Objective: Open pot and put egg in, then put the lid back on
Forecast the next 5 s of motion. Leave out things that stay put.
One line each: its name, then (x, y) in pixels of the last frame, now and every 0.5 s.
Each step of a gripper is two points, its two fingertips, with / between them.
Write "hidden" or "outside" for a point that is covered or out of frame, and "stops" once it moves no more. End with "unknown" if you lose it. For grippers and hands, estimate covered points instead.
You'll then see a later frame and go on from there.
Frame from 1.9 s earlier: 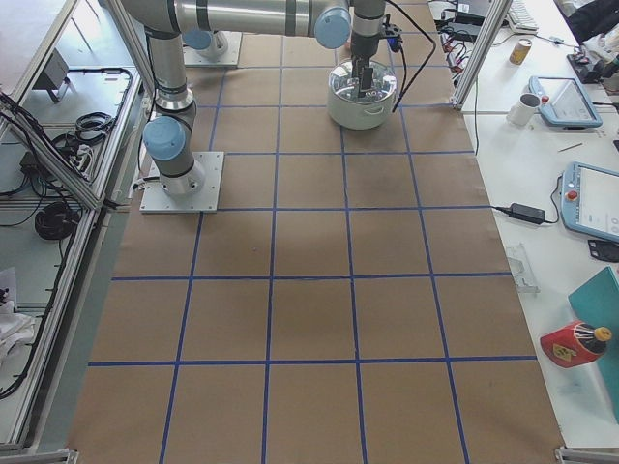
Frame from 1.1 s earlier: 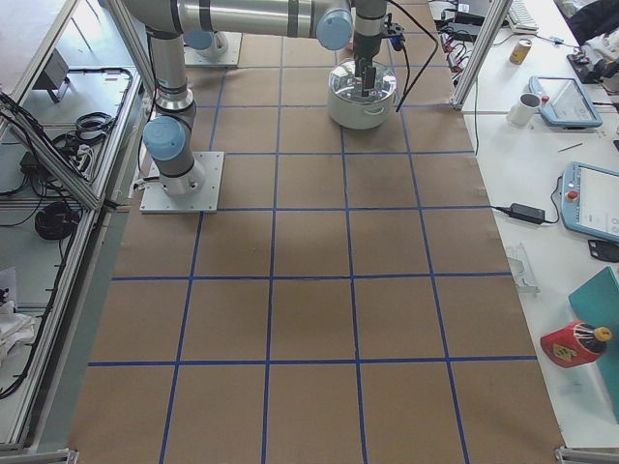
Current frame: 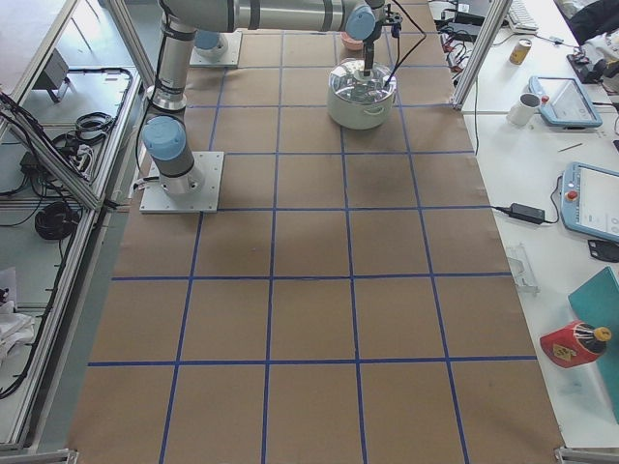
glass pot lid: (362, 81) (362, 81) (362, 80) (362, 79) (361, 79) (362, 84) (366, 105) (366, 110) stops
robot's left gripper: outside outside (352, 8)/(371, 14) (350, 20)/(370, 24) (354, 27)/(373, 30) (347, 31)/(366, 34) (344, 37)/(363, 41) (344, 39)/(363, 43) stops
robot's right gripper: (366, 61)/(367, 77) (368, 64)/(367, 80) (366, 69)/(366, 81) (363, 67)/(363, 76) (361, 60)/(361, 70) (364, 73)/(366, 83) (367, 93)/(372, 103) (365, 98)/(370, 108) stops

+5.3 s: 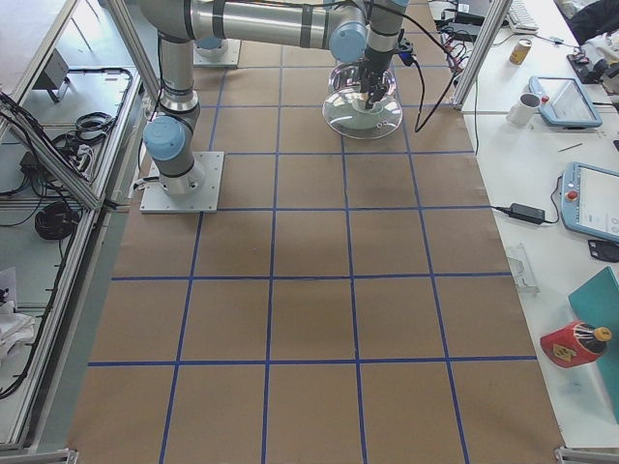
robot's left gripper: (347, 44)/(364, 47) (351, 49)/(362, 51) (352, 49)/(362, 51) (353, 48)/(362, 49) (354, 39)/(364, 40) (351, 28)/(362, 29) (358, 37)/(370, 37) (357, 61)/(369, 60) (355, 80)/(367, 79) (354, 87)/(366, 87) (358, 92)/(370, 92)

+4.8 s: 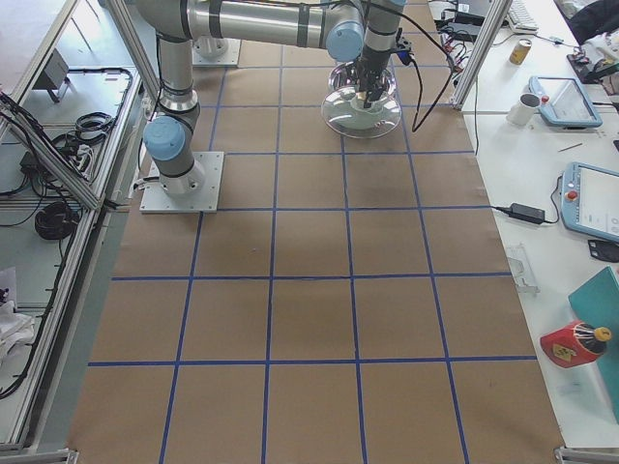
glass pot lid: (361, 111) (361, 111) (361, 112) (361, 112) (361, 112) (361, 112) (359, 106) (358, 98) (359, 89) (359, 80) (360, 76)
robot's left gripper: (357, 91)/(369, 91) (357, 95)/(369, 94) (356, 97)/(368, 97) (357, 99)/(369, 99) (356, 99)/(369, 99) (356, 93)/(372, 92) (352, 71)/(368, 71) (350, 29)/(367, 29) outside outside outside
robot's right gripper: (361, 98)/(367, 108) (361, 98)/(366, 108) (361, 98)/(366, 108) (361, 98)/(366, 109) (361, 99)/(366, 109) (361, 99)/(366, 109) (360, 97)/(365, 107) (358, 80)/(361, 89) (356, 64)/(359, 74) (359, 61)/(361, 70) (361, 63)/(363, 72)

